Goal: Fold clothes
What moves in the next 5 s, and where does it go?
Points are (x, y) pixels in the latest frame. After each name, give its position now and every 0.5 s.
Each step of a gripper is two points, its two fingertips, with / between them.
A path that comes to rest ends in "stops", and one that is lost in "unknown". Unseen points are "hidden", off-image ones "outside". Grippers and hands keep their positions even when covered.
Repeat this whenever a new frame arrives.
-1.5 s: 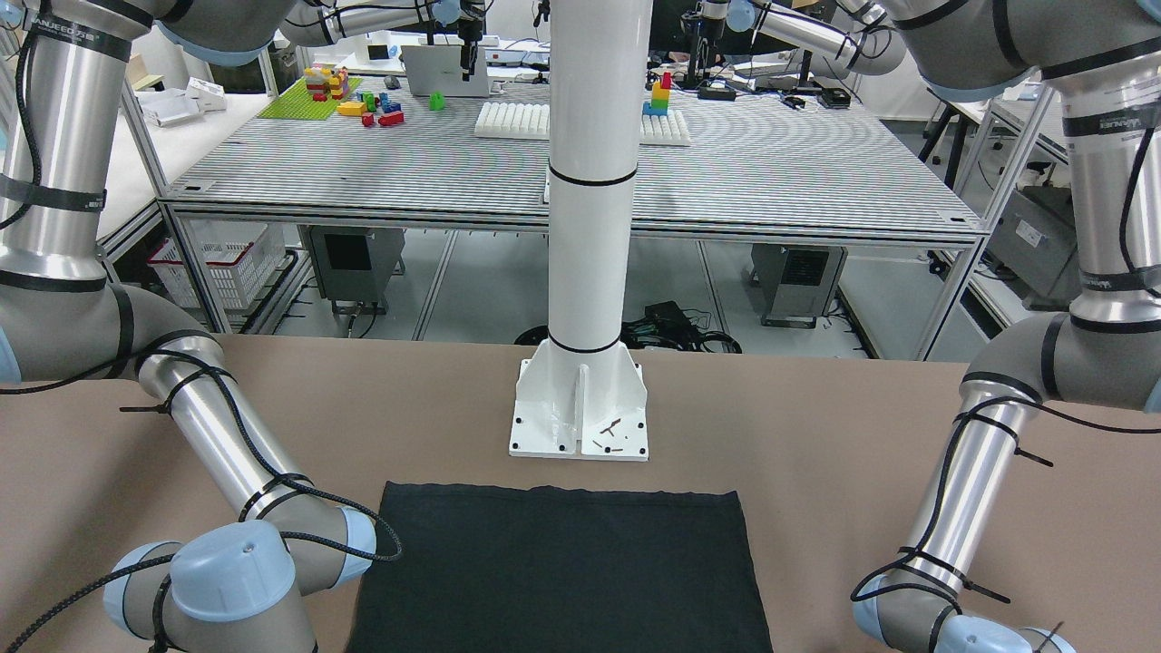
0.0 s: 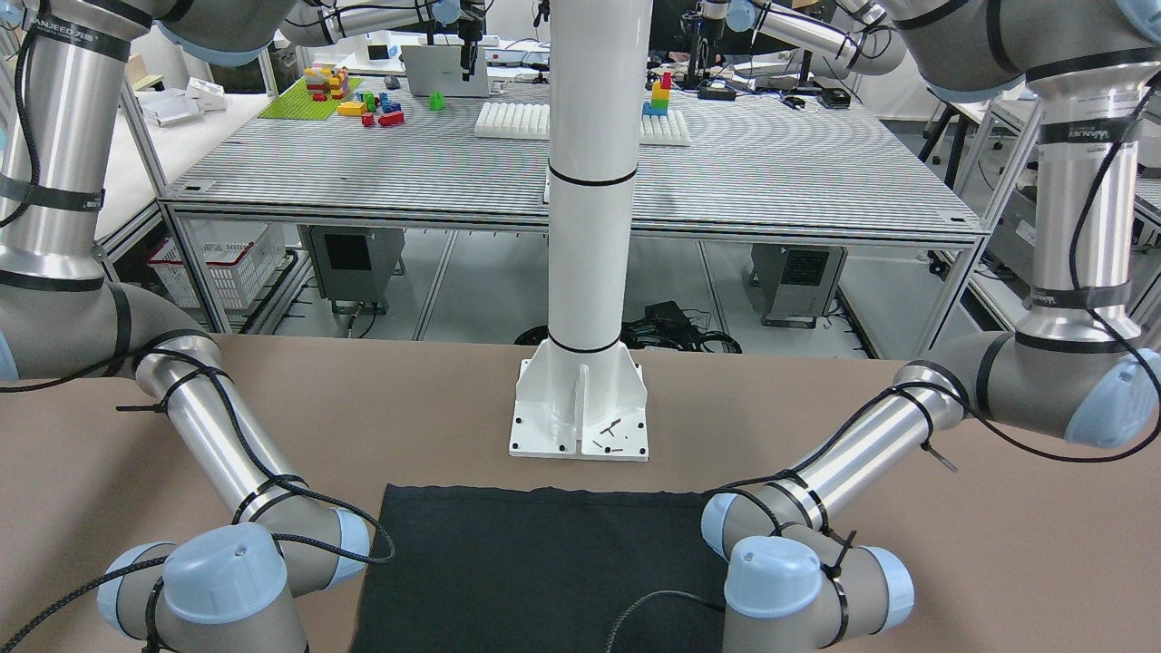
left gripper: outside outside outside outside outside outside outside (331, 568)/(278, 578) (385, 524)/(336, 538) (411, 495)/(371, 509) (403, 488)/(377, 497)
right gripper: outside outside outside outside outside outside outside (728, 581)/(786, 598) (720, 556)/(776, 573) (713, 543)/(770, 559) (710, 544)/(766, 560)

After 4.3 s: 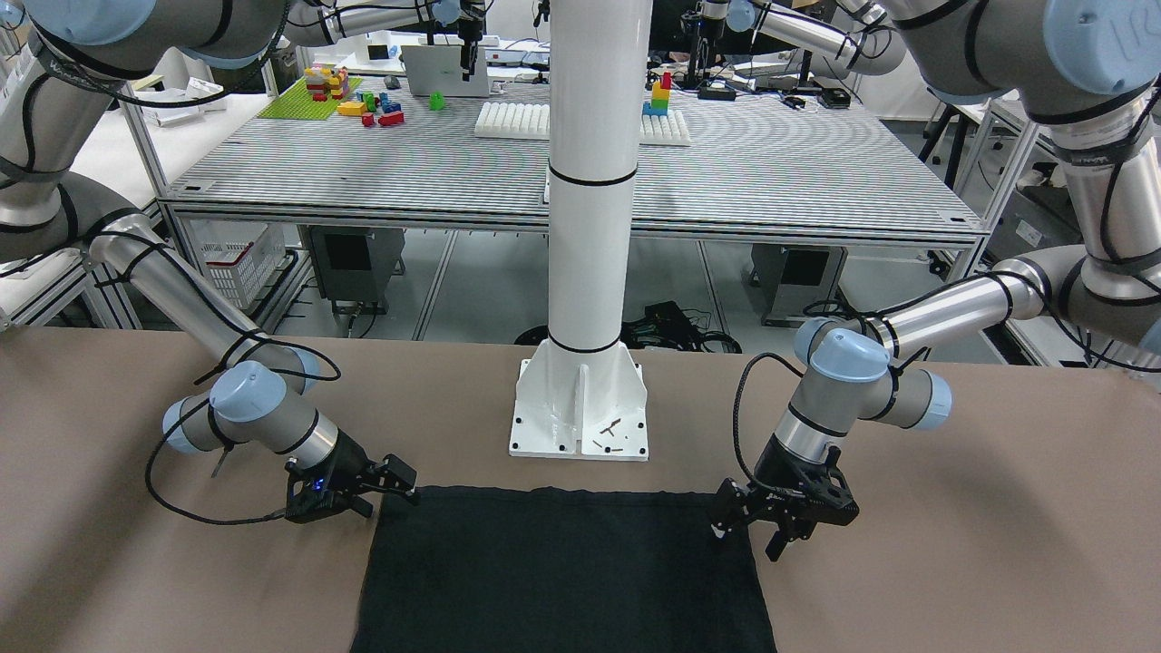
left gripper: (415, 499)/(368, 515) (406, 491)/(374, 502) (398, 484)/(380, 490) (392, 477)/(382, 480) (402, 475)/(365, 484) (408, 481)/(370, 489) (414, 487)/(376, 494) (410, 492)/(383, 497) (403, 496)/(390, 499) (402, 498)/(397, 500) (409, 497)/(404, 499)
right gripper: (715, 542)/(771, 559) (712, 544)/(768, 559) (708, 545)/(765, 560) (705, 546)/(762, 561) (704, 550)/(762, 562) (701, 553)/(759, 566) (697, 556)/(755, 569) (695, 558)/(753, 570) (694, 560)/(750, 570) (699, 551)/(754, 560) (711, 528)/(764, 538)

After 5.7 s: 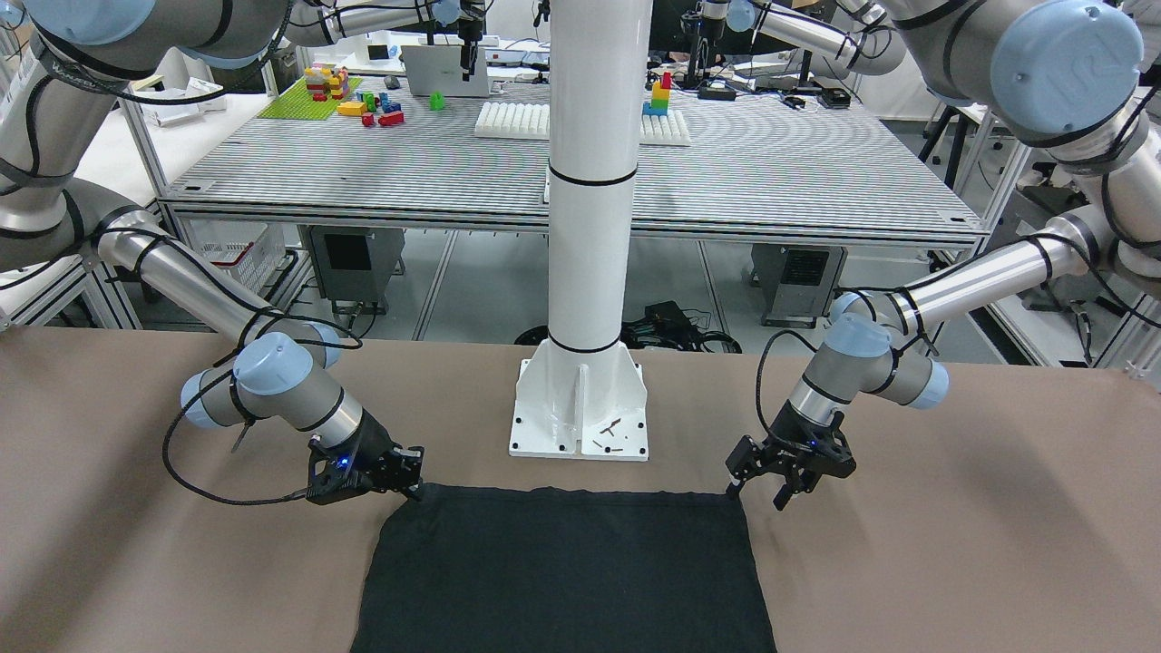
black T-shirt: (564, 573) (564, 573) (564, 573) (564, 573) (564, 573) (561, 571) (550, 559) (547, 543) (543, 528) (541, 532) (541, 562)
left gripper: (419, 495)/(414, 497) (419, 495)/(414, 497) (419, 495)/(414, 497) (419, 495)/(414, 497) (421, 491)/(416, 494) (416, 478)/(411, 482) (395, 443)/(389, 449) (386, 427)/(381, 434) (377, 412)/(373, 418) (364, 435)/(360, 442) (347, 506)/(342, 513)
right gripper: (729, 497)/(778, 508) (722, 497)/(768, 507) (715, 497)/(758, 507) (708, 497)/(748, 506) (711, 492)/(733, 497) (708, 478)/(713, 480) (688, 444)/(693, 448) (689, 426)/(694, 430) (690, 407)/(694, 413) (698, 423)/(702, 429) (713, 481)/(718, 487)

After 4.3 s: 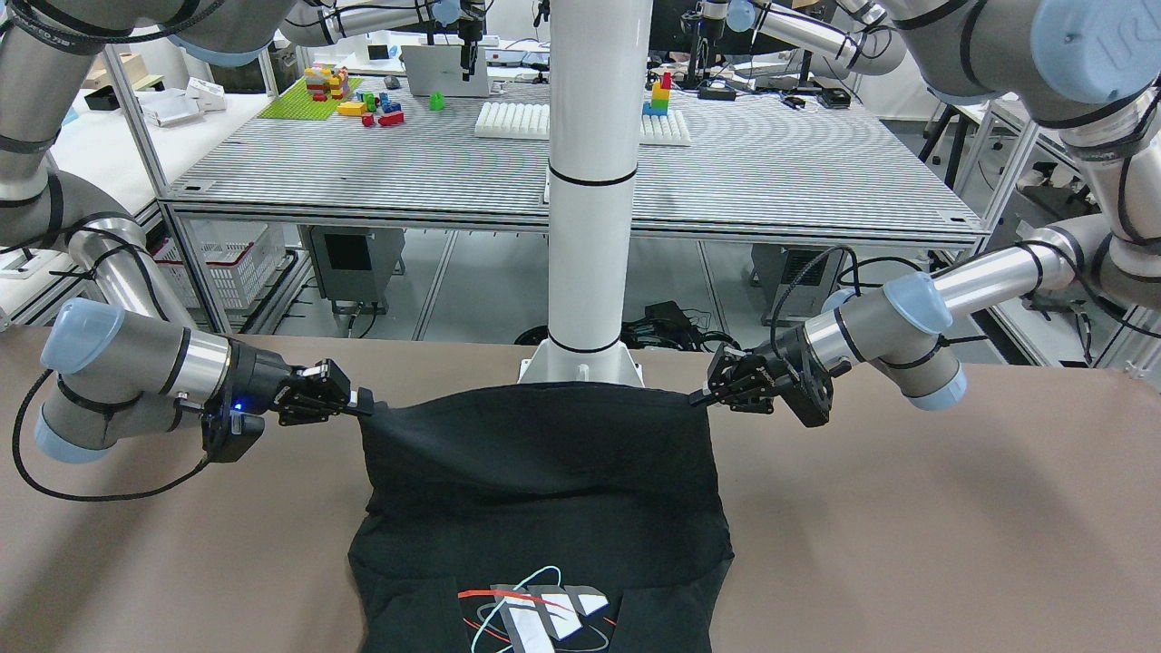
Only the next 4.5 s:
black T-shirt: (541, 519) (541, 548) (540, 576) (537, 582) (535, 590) (531, 594) (528, 598) (527, 603) stops
left gripper: (372, 403)/(368, 410) (355, 474)/(350, 482) (338, 545)/(332, 552) (320, 602)/(313, 609) (296, 628)/(288, 633) outside outside outside outside outside
right gripper: (691, 397)/(695, 403) (706, 455)/(711, 461) (722, 512)/(727, 517) (741, 549)/(747, 555) (762, 581)/(769, 587) (742, 605)/(749, 611) (722, 629)/(729, 634) (730, 639)/(737, 644) (744, 647)/(752, 651) outside

